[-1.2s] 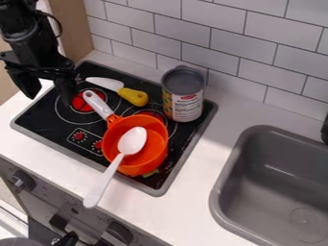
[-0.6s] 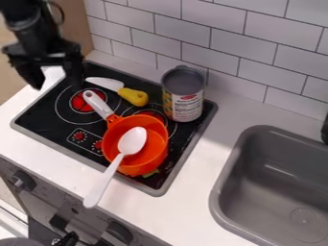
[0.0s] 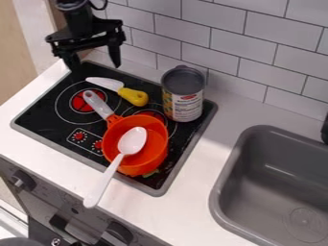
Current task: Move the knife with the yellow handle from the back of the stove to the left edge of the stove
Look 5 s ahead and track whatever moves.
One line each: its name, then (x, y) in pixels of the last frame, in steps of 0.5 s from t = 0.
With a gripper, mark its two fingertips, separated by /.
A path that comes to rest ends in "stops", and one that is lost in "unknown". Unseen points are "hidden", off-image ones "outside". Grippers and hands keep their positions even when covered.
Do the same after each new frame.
toy knife with yellow handle: (119, 91) (119, 91) (119, 91) (119, 91) (119, 91) (127, 87) (129, 86) (123, 79) (117, 71) (90, 71) (51, 75)
black robot gripper: (76, 73)/(117, 67) (99, 77)/(136, 65) (112, 91)/(142, 73) (121, 101)/(151, 88) (125, 106)/(151, 93) (128, 104)/(146, 94) (129, 103)/(145, 94) (120, 98)/(138, 89) (110, 92)/(131, 84) (77, 90)/(99, 84) (28, 91)/(52, 88)

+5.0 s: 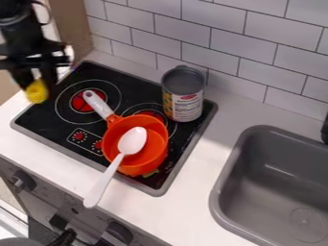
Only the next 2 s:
toy knife with yellow handle: (51, 75) (33, 90) (35, 100) (38, 101) (39, 102)
black robot gripper: (28, 91)/(52, 88) (9, 100)/(26, 110) (12, 108)/(27, 118) (11, 108)/(34, 116) (11, 108)/(38, 115)

